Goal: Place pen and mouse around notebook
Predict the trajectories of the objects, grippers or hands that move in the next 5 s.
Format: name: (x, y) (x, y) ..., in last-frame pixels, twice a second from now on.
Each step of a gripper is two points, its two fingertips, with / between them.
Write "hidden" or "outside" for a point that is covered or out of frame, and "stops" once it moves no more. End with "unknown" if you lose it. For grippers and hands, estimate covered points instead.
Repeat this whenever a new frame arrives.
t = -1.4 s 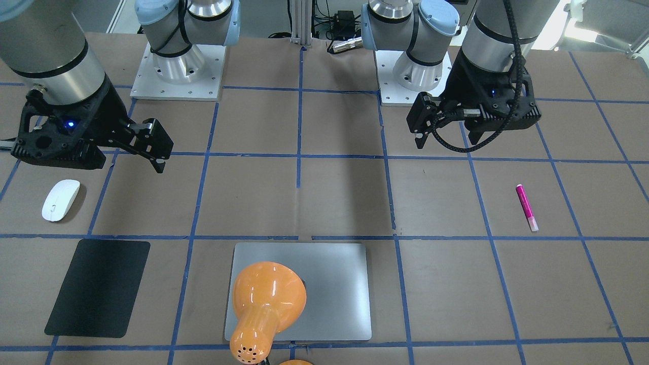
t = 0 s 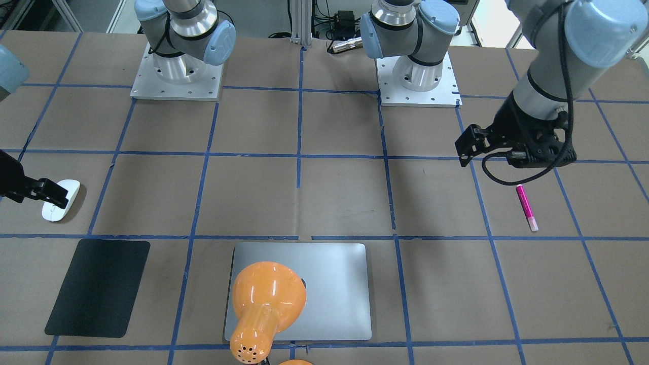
white computer mouse: (61, 200) (61, 200) (61, 200) (61, 200) (50, 206) (41, 215) (57, 248) (74, 281) (91, 287) (104, 289) (104, 289)
pink pen: (526, 208) (526, 208) (526, 208) (526, 208) (522, 205) (512, 203) (452, 200) (393, 197) (342, 195) (305, 194) (301, 194)
robot's left gripper: (505, 161)/(462, 163) (530, 189)/(494, 188) (538, 199)/(505, 197) (537, 206)/(510, 204) (526, 207)/(520, 207) (513, 202)/(507, 203) (446, 201)/(442, 204) (362, 190)/(359, 195) (320, 185)/(320, 190) (300, 193)/(299, 199) (297, 194)/(296, 200)
robot's right gripper: (67, 205)/(26, 199) (69, 199)/(32, 193) (79, 201)/(43, 196) (78, 204)/(42, 199) (75, 203)/(50, 201) (54, 218)/(28, 215) (75, 270)/(46, 268) (96, 288)/(68, 286) (109, 290)/(82, 288) (117, 291)/(84, 289) (120, 289)/(76, 287)

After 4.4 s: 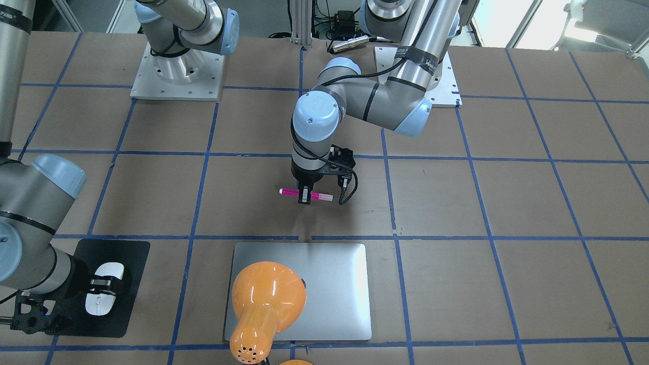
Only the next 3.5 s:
robot's left gripper: (305, 192)/(305, 198) (297, 194)/(296, 200) (301, 183)/(296, 207) (341, 153)/(317, 177) (412, 123)/(373, 133) (445, 108)/(403, 112) (460, 114)/(418, 120) (468, 131)/(424, 138)
robot's right gripper: (115, 290)/(87, 288) (120, 292)/(78, 290) (109, 262)/(60, 261) (126, 186)/(69, 186) (158, 158)/(101, 157) (165, 158)/(110, 157) stops

